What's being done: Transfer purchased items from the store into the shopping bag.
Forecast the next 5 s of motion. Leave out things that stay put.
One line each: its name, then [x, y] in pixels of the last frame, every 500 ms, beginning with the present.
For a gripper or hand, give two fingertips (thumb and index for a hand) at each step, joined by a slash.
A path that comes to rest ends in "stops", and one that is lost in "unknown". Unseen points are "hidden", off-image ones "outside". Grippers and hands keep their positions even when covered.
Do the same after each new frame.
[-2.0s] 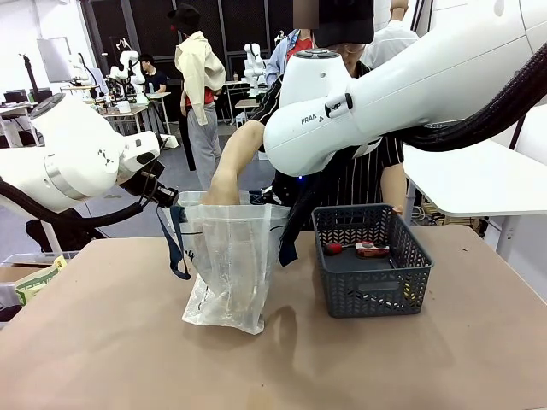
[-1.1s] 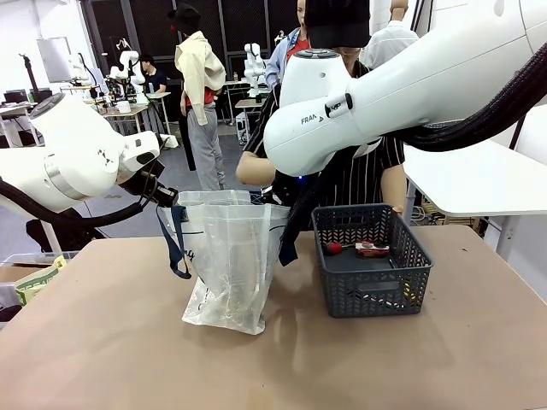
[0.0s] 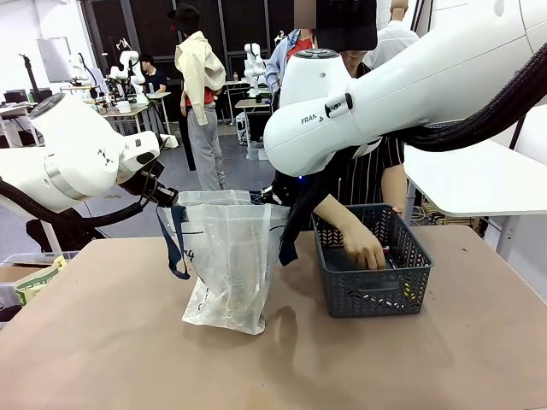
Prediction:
red-handled screwdriver: [368, 253] [362, 267] [380, 263] [361, 240] hidden [220, 167] [232, 262] [235, 286] stops
yellow utility knife: [403, 283] [403, 283] [404, 284] [387, 262] [314, 196] [234, 190] [237, 306] stops
small red and black package: [372, 249] [372, 249] [372, 249] [372, 249] [372, 249] [372, 249] [372, 249] [372, 249] [369, 244] [353, 220] [255, 173]
hand on the left: [382, 263]/[375, 273] [373, 279]/[366, 289] [397, 269]/[394, 281] [377, 246]/[370, 254] [309, 188]/[303, 196] [231, 167]/[221, 174] [244, 243]/[235, 253] [280, 176]/[272, 185] [371, 220]/[367, 231] [362, 225]/[352, 235] [259, 166]/[250, 181]

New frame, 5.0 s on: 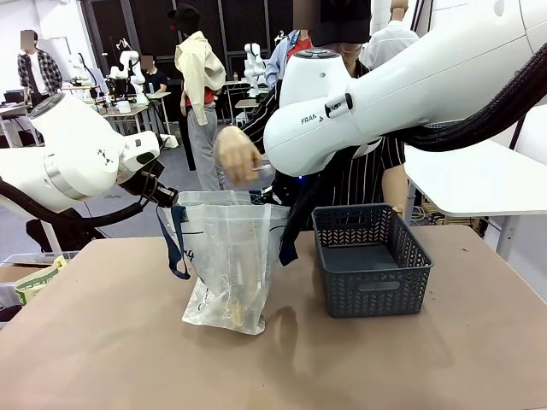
dark gray plastic basket: [372, 261] [372, 261] [372, 261] [373, 251] [377, 228] [380, 204] [381, 191] [379, 193] [377, 195] [369, 201] [356, 213]
small red and black package: [255, 173] [232, 272] [232, 274] [232, 275] [232, 275] [232, 275] [232, 275] hidden hidden hidden hidden
hand on the left: [259, 166]/[250, 181] [242, 188]/[215, 196] [284, 223]/[273, 236] [313, 236]/[312, 252] [323, 218]/[323, 231] [333, 199]/[334, 211] [342, 187]/[343, 198] [350, 184]/[351, 194] [357, 182]/[359, 191] [355, 186]/[355, 195] [338, 197]/[334, 208]
hand on the right: [394, 209]/[403, 220] [394, 209]/[403, 220] [394, 209]/[403, 220] [392, 202]/[401, 212] [386, 184]/[397, 194] [380, 166]/[392, 176] [375, 156]/[389, 164] [373, 157]/[386, 163] [371, 159]/[384, 161] [365, 164]/[377, 165] [357, 173]/[369, 176]
robot's left gripper: [178, 210]/[178, 210] [178, 210]/[178, 210] [178, 210]/[178, 210] [178, 210]/[178, 210] [178, 210]/[178, 210] [180, 210]/[179, 210] [193, 209]/[184, 207] [211, 207]/[197, 203] [214, 203]/[202, 204] [220, 198]/[208, 202] [223, 195]/[213, 199]
robot's right gripper: [285, 226]/[285, 226] [285, 226]/[285, 226] [285, 226]/[285, 226] [285, 226]/[285, 226] [285, 226]/[285, 226] [285, 226]/[285, 226] [282, 225]/[282, 225] [272, 224]/[272, 224] [260, 225]/[259, 225] [248, 227]/[248, 227] [246, 228]/[245, 229]

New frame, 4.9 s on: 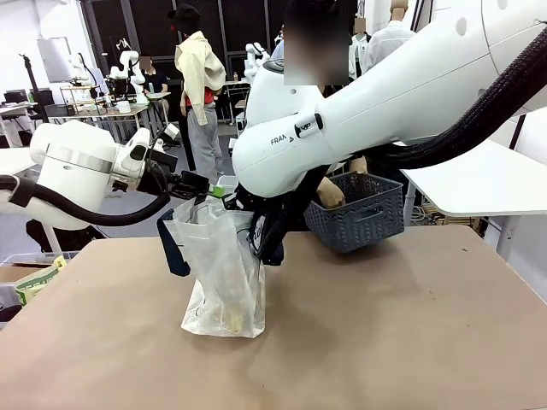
dark gray plastic basket: [355, 212] [361, 217] [364, 220] [364, 221] [366, 219] [379, 209] [406, 199] [419, 192] [431, 182] [462, 168] [476, 166]
hand on the left: [343, 198]/[338, 208] [321, 193]/[317, 209] [312, 193]/[309, 210] [312, 195]/[309, 212] [313, 193]/[314, 209] [328, 184]/[334, 198] [356, 175]/[368, 190] [365, 169]/[382, 185] [384, 168]/[395, 183] [432, 161]/[443, 172] [443, 151]/[466, 163]
hand on the right: [355, 172]/[367, 175] [368, 176]/[378, 179] [373, 178]/[384, 182] [375, 179]/[385, 182] [372, 177]/[382, 179] [368, 173]/[378, 173] outside outside outside outside outside
robot's right gripper: [246, 228]/[246, 228] [246, 229]/[245, 229] [246, 229]/[245, 229] [246, 229]/[245, 229] [246, 229]/[245, 229] [246, 229]/[245, 229] [245, 229]/[245, 229] [242, 229]/[241, 229] [222, 233]/[221, 233] [211, 238]/[210, 238] [208, 239]/[207, 239]

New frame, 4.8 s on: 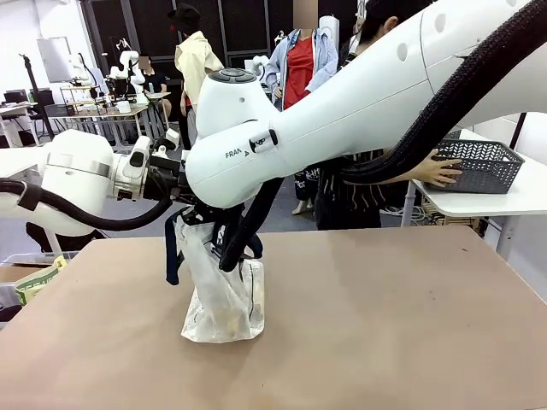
translucent shopping bag with blue handles: [218, 275] [218, 276] [218, 276] [218, 276] [218, 275] [218, 272] [219, 269] [219, 265] [219, 263] [218, 261] [205, 255]
dark gray plastic basket: [473, 166] [481, 166] [488, 166] stops
hand on the left: [438, 150]/[462, 161] [450, 153]/[474, 166] [461, 158]/[483, 172] [463, 166]/[478, 178] stops
robot's left gripper: [228, 194]/[220, 202] [231, 201]/[220, 209] [233, 203]/[226, 208] [231, 206]/[230, 207] [231, 207]/[231, 207] [232, 206]/[231, 206] [229, 207]/[229, 207] [229, 207]/[228, 208] [228, 208]/[228, 208] [228, 207]/[227, 207] [216, 193]/[216, 193]
robot's right gripper: [208, 239]/[208, 239] [207, 239]/[206, 239] [208, 239]/[208, 239] [209, 239]/[208, 239] [210, 238]/[210, 238] [213, 235]/[212, 236] [221, 227]/[208, 230] [249, 208]/[214, 212] [316, 173]/[273, 171] [424, 172]/[381, 162] [445, 203]/[404, 187]

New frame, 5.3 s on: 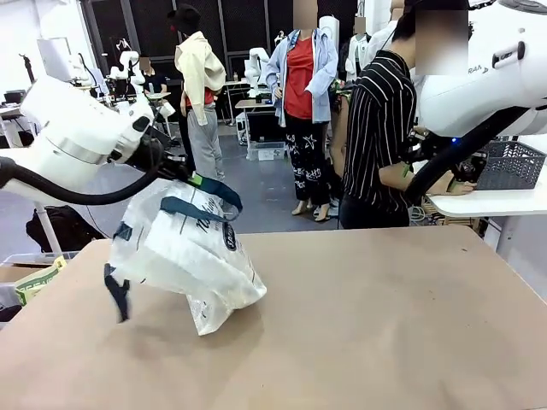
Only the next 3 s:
translucent shopping bag with blue handles: [186, 249] [139, 241] [91, 234] [55, 230] [68, 242] [75, 249] [75, 249]
robot's left gripper: [198, 181]/[198, 181] [147, 161]/[147, 161] [77, 153]/[76, 153] [69, 157]/[66, 157] [87, 134]/[64, 135] [180, 136]/[148, 136] [236, 185]/[209, 183]

